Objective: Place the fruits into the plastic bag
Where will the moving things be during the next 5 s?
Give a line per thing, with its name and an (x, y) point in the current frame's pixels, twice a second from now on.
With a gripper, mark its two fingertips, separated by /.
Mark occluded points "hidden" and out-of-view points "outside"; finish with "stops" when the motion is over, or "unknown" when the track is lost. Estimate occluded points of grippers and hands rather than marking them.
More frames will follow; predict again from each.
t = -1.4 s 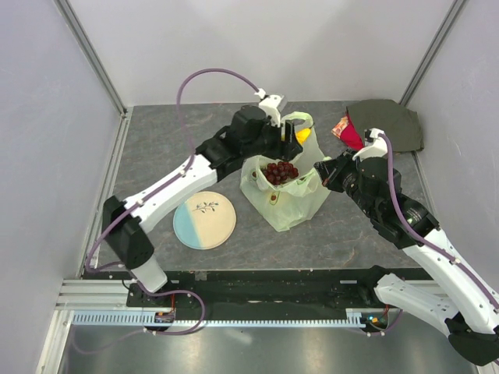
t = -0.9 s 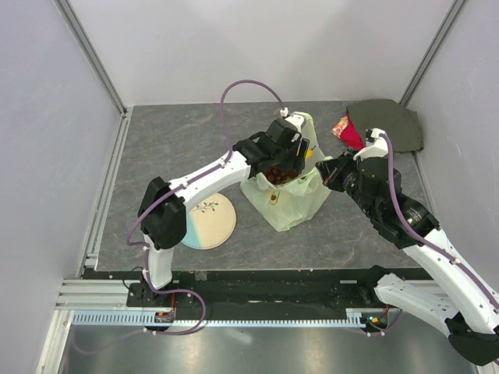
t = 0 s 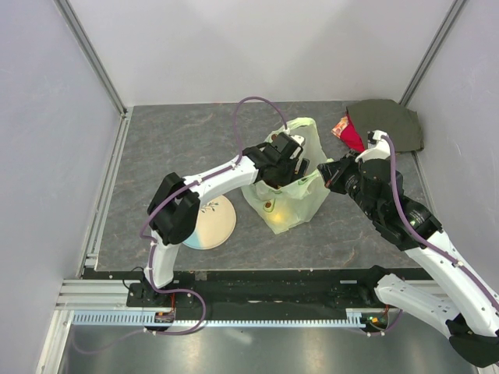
light green plastic bag: (286, 181) (286, 181) (286, 183) (285, 185) (286, 184) (292, 158) (298, 124) (289, 138) stops
yellow fruit: (279, 214) (279, 214) (279, 214) (279, 214) (279, 214) (290, 195) (305, 163) (298, 173) (301, 179) stops
bunch of red grapes: (279, 180) (280, 180) (281, 181) (281, 182) (281, 182) hidden hidden (269, 148) hidden hidden (295, 149)
green avocado: hidden hidden (274, 177) (274, 177) (274, 176) (280, 156) (287, 129) (280, 141) stops
robot's left gripper: (279, 180)/(300, 188) (283, 168)/(304, 176) (277, 121)/(298, 136) (297, 126)/(310, 148) (313, 139)/(318, 147) (292, 95)/(292, 95) (259, 60)/(259, 60) (249, 97)/(249, 97) (244, 98)/(247, 98) (236, 94)/(258, 95) (186, 99)/(208, 93)
robot's right gripper: (321, 165)/(321, 165) (321, 165)/(321, 165) (318, 166)/(318, 166) (315, 163)/(315, 163) (314, 162)/(314, 162) (333, 110)/(333, 110) (354, 73)/(354, 73) (333, 93)/(333, 93) (329, 106)/(329, 106) (324, 104)/(343, 109) (359, 109)/(384, 119)

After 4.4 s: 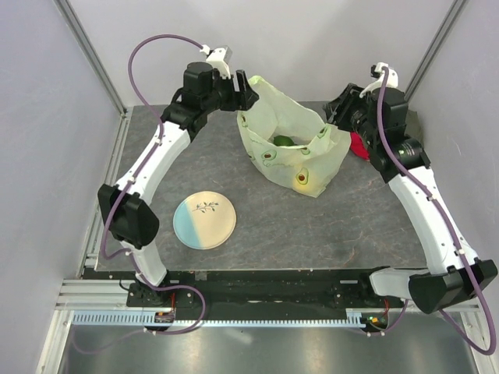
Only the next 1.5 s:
robot's left gripper: (239, 95)/(258, 96) (209, 90)/(231, 89) (151, 132)/(173, 122) (141, 154)/(165, 145)
robot's right gripper: (325, 106)/(338, 109) (342, 107)/(367, 115) (389, 126)/(414, 141) (396, 148)/(420, 164)

